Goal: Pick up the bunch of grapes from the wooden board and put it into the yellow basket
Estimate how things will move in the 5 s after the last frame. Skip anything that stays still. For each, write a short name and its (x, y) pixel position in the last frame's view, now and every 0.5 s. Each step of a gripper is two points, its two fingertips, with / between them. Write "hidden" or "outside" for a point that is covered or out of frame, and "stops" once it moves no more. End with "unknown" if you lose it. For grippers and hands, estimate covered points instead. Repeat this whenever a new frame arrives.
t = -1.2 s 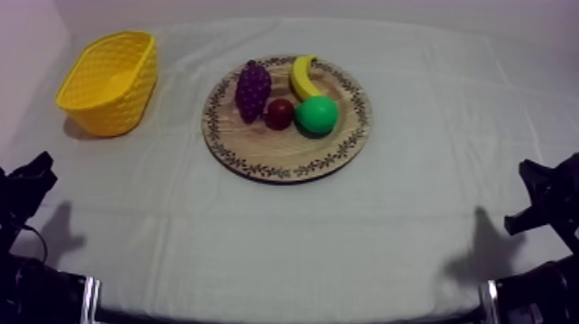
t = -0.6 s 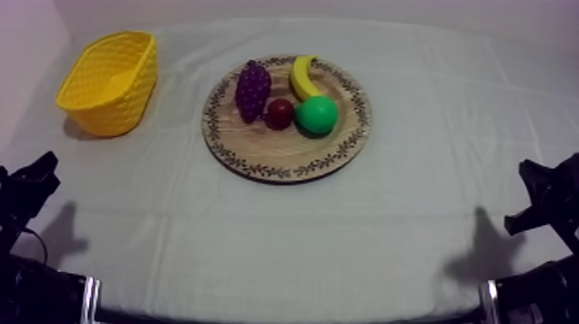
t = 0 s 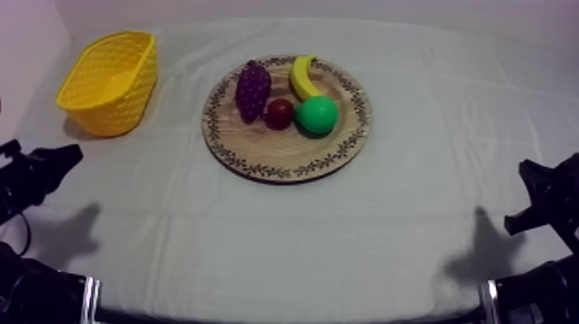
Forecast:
purple bunch of grapes: (253, 91) (253, 91) (253, 91) (253, 91) (253, 91) (253, 91) (253, 91) (253, 92) (253, 92) (244, 82) (222, 57)
robot's left gripper: (78, 160)/(78, 160) (90, 101)/(90, 101) (152, 44)/(152, 44) (215, 22)/(215, 22) (219, 22)/(254, 20) (204, 45)/(264, 43) (222, 69)/(277, 72) (229, 78)/(281, 82) (233, 88)/(279, 93) (237, 87)/(273, 91) (226, 52)/(266, 56)

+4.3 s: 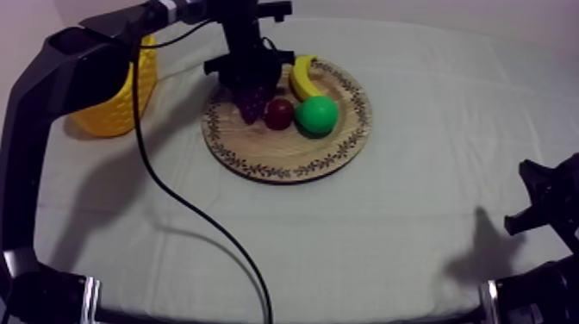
purple bunch of grapes: (252, 92) (231, 67) (209, 42) (176, 31) (125, 40) (88, 52) (108, 69) (122, 81) (119, 91) stops
robot's left gripper: (237, 91)/(273, 95) (231, 68)/(269, 73) (214, 36)/(256, 40) (150, 29)/(188, 28) (75, 42)/(110, 37) (73, 53)/(106, 49) (95, 75)/(128, 71) (90, 76)/(134, 70) (72, 66)/(119, 60) (62, 94)/(94, 93) (60, 155)/(64, 155)

